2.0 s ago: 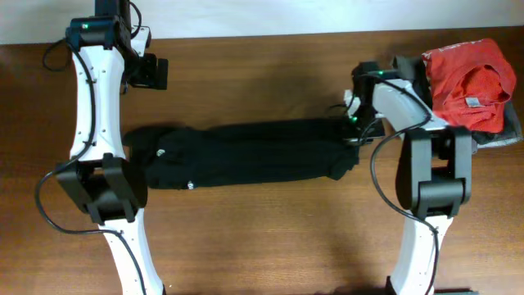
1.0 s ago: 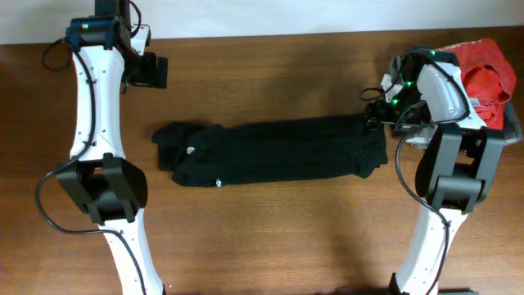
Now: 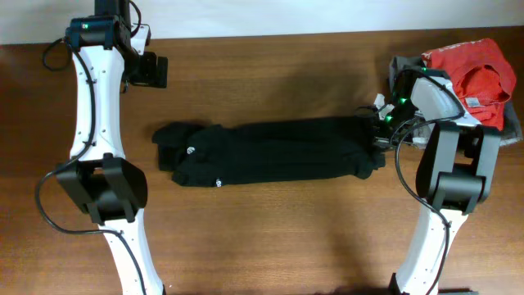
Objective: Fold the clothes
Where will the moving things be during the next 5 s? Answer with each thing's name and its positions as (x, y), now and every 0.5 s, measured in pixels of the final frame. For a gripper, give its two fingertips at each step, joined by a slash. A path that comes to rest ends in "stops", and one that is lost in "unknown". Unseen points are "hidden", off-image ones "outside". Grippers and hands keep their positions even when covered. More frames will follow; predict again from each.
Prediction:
black garment with white logo: (269, 152) (283, 152) (270, 152) (257, 152) (255, 153) (255, 153) (254, 153) (251, 153) (248, 153) (246, 152) (251, 152)
robot's right gripper: (370, 152)/(371, 152) (389, 144)/(390, 144) (341, 138)/(341, 138) (294, 140)/(295, 140) (279, 136)/(301, 130) (326, 134)/(341, 131) (328, 146)/(340, 143) (332, 148)/(333, 148) (319, 135)/(319, 135) (277, 142)/(278, 141) (324, 131)/(324, 131)

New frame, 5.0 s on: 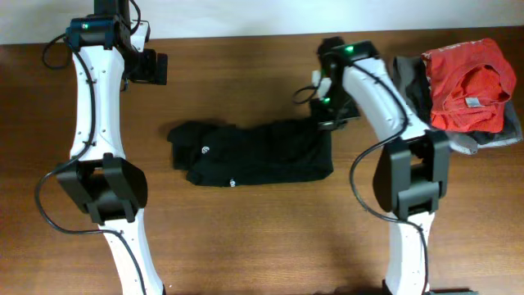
robot's right gripper: (324, 131)/(324, 131) (317, 133)/(317, 133) (288, 131)/(293, 129) (304, 127)/(316, 124) (314, 136)/(324, 133) (318, 136)/(327, 133) (317, 135)/(328, 132) (319, 145)/(329, 142) (322, 145)/(333, 142) (326, 139)/(327, 139) (313, 122)/(313, 122)

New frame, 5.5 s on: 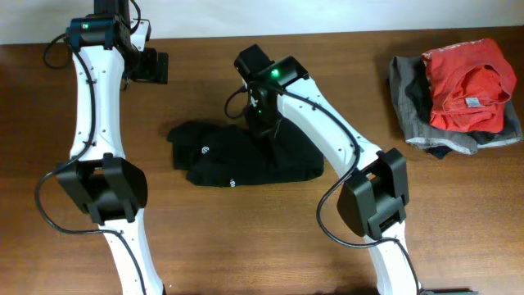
black garment with white logo: (246, 152) (249, 152) (252, 152) (253, 152) (253, 152) (251, 151) (242, 148) (221, 138) (223, 134) (239, 129) (255, 135)
robot's left gripper: (124, 73)/(164, 75) (124, 73)/(164, 75) (136, 80)/(174, 81) (162, 121)/(192, 120) (168, 144)/(196, 143) (190, 152)/(190, 152) (169, 136)/(170, 136) (158, 117)/(159, 117) (164, 100)/(165, 100) (225, 99)/(226, 99) (266, 118)/(267, 119)
robot's right gripper: (265, 126)/(265, 126) (262, 139)/(270, 135) (284, 131)/(304, 125) (312, 123)/(336, 119) (311, 122)/(336, 117) (311, 121)/(337, 115) (312, 121)/(336, 115) (292, 131)/(292, 131) (278, 152)/(278, 152) (277, 155)/(277, 155) (283, 150)/(283, 150)

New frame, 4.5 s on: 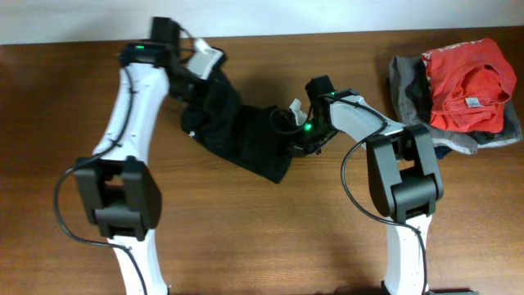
black garment with white logo: (237, 129) (255, 135) (260, 137) (261, 137) (260, 137) (260, 137) (261, 138) (263, 140) stops
robot's left gripper: (221, 98)/(222, 98) (265, 118)/(266, 118) (266, 118)/(273, 123) (270, 104)/(295, 124) (188, 16)/(225, 24) (128, 28)/(168, 25) (122, 33)/(163, 31) stops
robot's right gripper: (277, 155)/(277, 155) (281, 152)/(281, 152) (350, 70)/(360, 77) (364, 71)/(374, 79) (338, 85)/(351, 90) (254, 110)/(273, 109) (249, 122)/(255, 121) (275, 156)/(275, 156) (287, 166)/(287, 166) (290, 165)/(293, 165) (281, 140)/(293, 141)

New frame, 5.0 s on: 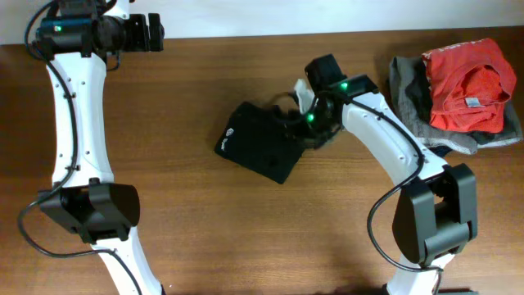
black garment with white logo: (264, 141) (265, 141) (265, 142) (266, 142) (266, 142) (261, 142) (261, 132) (322, 82) (383, 32) (429, 16) (465, 23)
robot's left gripper: (120, 33)/(162, 32) (120, 33)/(162, 32) (120, 33)/(162, 32) (121, 35)/(162, 34) (121, 36)/(163, 35) (121, 38)/(163, 37) (122, 40)/(163, 39) (122, 40)/(163, 39) (122, 40)/(163, 38) (122, 39)/(163, 38) (126, 44)/(167, 43)
robot's right gripper: (278, 135)/(291, 136) (253, 122)/(265, 120) (266, 153)/(281, 152) (289, 124)/(312, 128) (294, 134)/(315, 145) (277, 140)/(297, 151) (282, 144)/(283, 145) (311, 82)/(312, 83) (383, 3)/(384, 4) outside (500, 6)/(500, 8)

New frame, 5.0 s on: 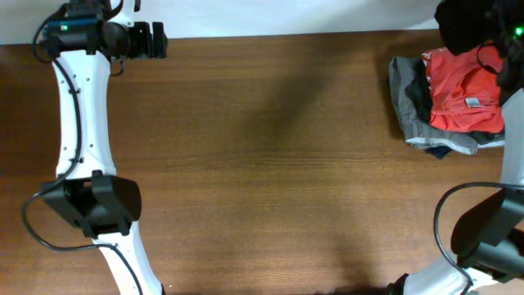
black garment with white logo: (465, 23) (468, 53) (469, 76) (472, 81) (473, 84) (474, 86) stops
robot's left gripper: (126, 44)/(167, 43) (131, 46)/(170, 45) (131, 46)/(171, 45) (131, 46)/(171, 45) (130, 44)/(170, 42) (137, 49)/(175, 48) (148, 56)/(184, 56) stops
robot's right gripper: (500, 6)/(500, 8) (483, 44)/(484, 46) (481, 87)/(484, 105) (482, 108)/(499, 134) (510, 80)/(510, 80) (498, 59)/(499, 59) (473, 83)/(474, 84) (475, 66)/(485, 71) (492, 14)/outside (358, 38)/(395, 40) (333, 40)/(369, 37)

